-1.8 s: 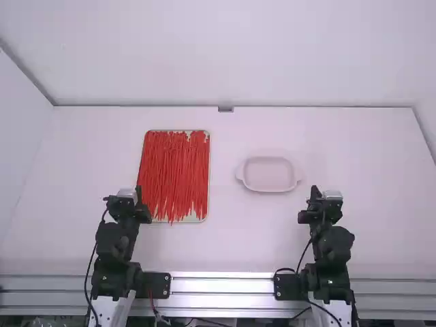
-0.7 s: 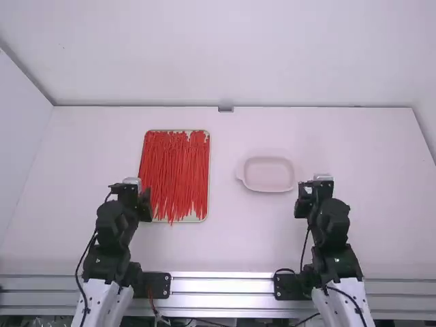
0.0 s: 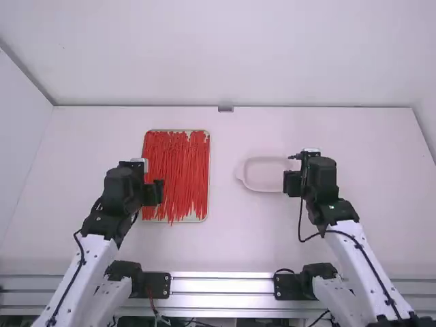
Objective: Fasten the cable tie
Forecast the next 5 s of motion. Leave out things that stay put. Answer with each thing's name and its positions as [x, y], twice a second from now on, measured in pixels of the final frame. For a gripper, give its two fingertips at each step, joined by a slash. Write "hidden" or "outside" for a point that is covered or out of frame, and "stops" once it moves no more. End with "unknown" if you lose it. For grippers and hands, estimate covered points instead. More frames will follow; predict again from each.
robot's left gripper: [142, 182]/[164, 181] [142, 177]/[169, 175] [141, 174]/[170, 169] [147, 154]/[176, 150] [158, 148]/[184, 145] [163, 147]/[187, 145] [167, 150]/[187, 148] [172, 148]/[183, 147] stops
robot's right gripper: [285, 173]/[308, 172] [274, 172]/[302, 170] [266, 171]/[296, 168] stops

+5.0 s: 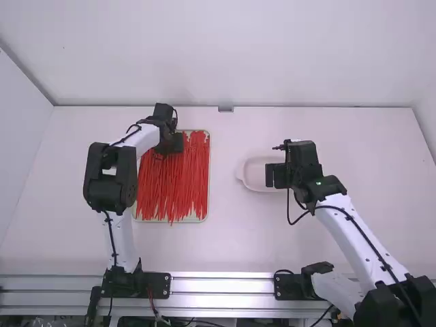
robot's left gripper: [173, 149]/[180, 148] [174, 150]/[180, 149] [176, 149]/[178, 148] [175, 149]/[178, 148] [175, 149]/[178, 149] [176, 150]/[178, 149] [176, 149]/[177, 149] [175, 135]/[176, 135] [166, 112]/[167, 112] [158, 115]/[159, 115] [154, 136]/[155, 136]
robot's right gripper: [268, 170]/[297, 168] [268, 170]/[297, 168] [268, 170]/[297, 168] [268, 170]/[297, 168] [268, 170]/[297, 168] [268, 171]/[297, 169] [268, 171]/[297, 169] [266, 171]/[295, 169] [266, 170]/[295, 168] [265, 169]/[294, 167] [250, 170]/[276, 164]

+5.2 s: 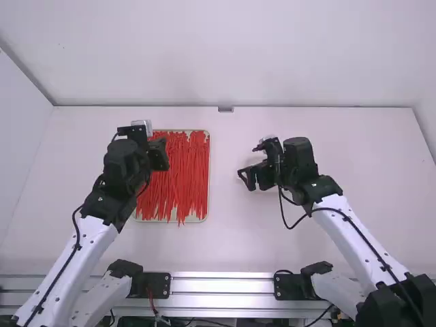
red cable tie: [174, 181] [188, 182] [197, 176] [204, 168] [207, 163] [212, 159] [213, 158] [211, 162] [211, 162] [230, 157] [240, 157]
robot's left gripper: [164, 139]/[165, 139] [183, 143]/[184, 143] [191, 137]/[192, 137] [193, 127]/[194, 128] [194, 122]/[194, 122] [194, 122]/[194, 122] [194, 122]/[195, 122] [195, 124]/[195, 124] [195, 124]/[196, 125] [191, 124]/[206, 130] [197, 126]/[212, 143]
robot's right gripper: [238, 172]/[262, 162] [216, 175]/[236, 156] [212, 168]/[231, 148] [207, 171]/[226, 150] [205, 171]/[220, 154] [211, 163]/[211, 163] [211, 165]/[211, 165] [205, 164]/[213, 154] [208, 159]/[208, 159] [227, 151]/[227, 151] [237, 153]/[237, 153]

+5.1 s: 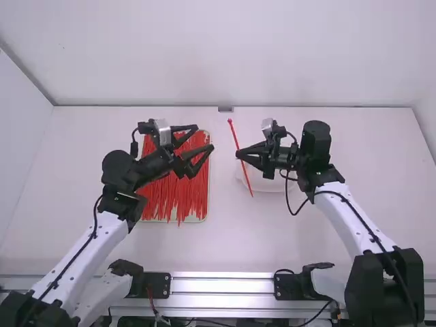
red cable tie: [241, 158] [241, 159] [241, 161] [240, 163] [238, 164] [236, 162] [235, 159] [232, 155] [227, 150] [223, 145] [219, 145]
robot's left gripper: [197, 127]/[212, 146] [198, 130]/[212, 152] [202, 135]/[214, 161] [218, 132]/[221, 159] [225, 132]/[223, 146] [226, 128]/[225, 138] [230, 127]/[230, 134] [229, 124]/[229, 131] [217, 110]/[218, 123] [215, 110]/[216, 121] [215, 111]/[215, 115]
robot's right gripper: [237, 154]/[237, 154] [237, 154]/[237, 154] [236, 156]/[236, 156] [235, 160]/[235, 160] [234, 161]/[234, 161] [234, 160]/[234, 160] [233, 157]/[233, 157] [224, 152]/[224, 152] [225, 142]/[225, 142] [220, 139]/[220, 139] [214, 143]/[214, 143]

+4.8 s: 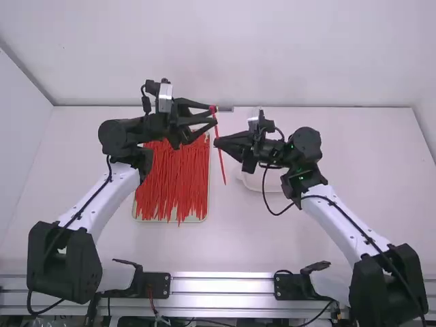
red cable tie: [219, 145] [218, 146] [218, 146] [217, 144] [213, 142] [209, 142] [209, 147] [212, 153] [216, 153] [219, 154] [225, 153]
robot's left gripper: [215, 109]/[215, 120] [215, 113]/[215, 113] [215, 113]/[215, 113] [218, 105]/[218, 105] [212, 103]/[212, 103] [205, 98]/[205, 98] [207, 106]/[207, 106] [216, 115]/[216, 115] [217, 114]/[217, 114] [221, 116]/[221, 116] [224, 115]/[224, 115]
robot's right gripper: [215, 142]/[215, 142] [214, 143]/[214, 143] [212, 153]/[216, 138] [221, 152]/[229, 129] [221, 157]/[229, 127] [223, 167]/[228, 130] [227, 178]/[225, 147] [223, 182]/[219, 162] [225, 187]/[223, 170] [225, 187]/[224, 176] [225, 183]/[225, 181]

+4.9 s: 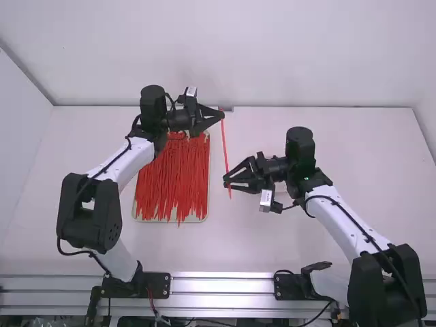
red cable tie: [225, 153] [225, 151] [225, 151] [227, 154] [228, 155] [228, 156] [227, 154] [227, 151] [227, 147] [226, 143] [225, 139]
robot's right gripper: [225, 185]/[225, 179] [225, 182]/[225, 182] [225, 182]/[225, 182] [224, 181]/[224, 179] [224, 179]/[224, 178] [224, 180]/[224, 180] [224, 178]/[224, 178] [224, 178]/[224, 178] [224, 175]/[224, 175] [222, 172]/[222, 172] [221, 166]/[221, 166]

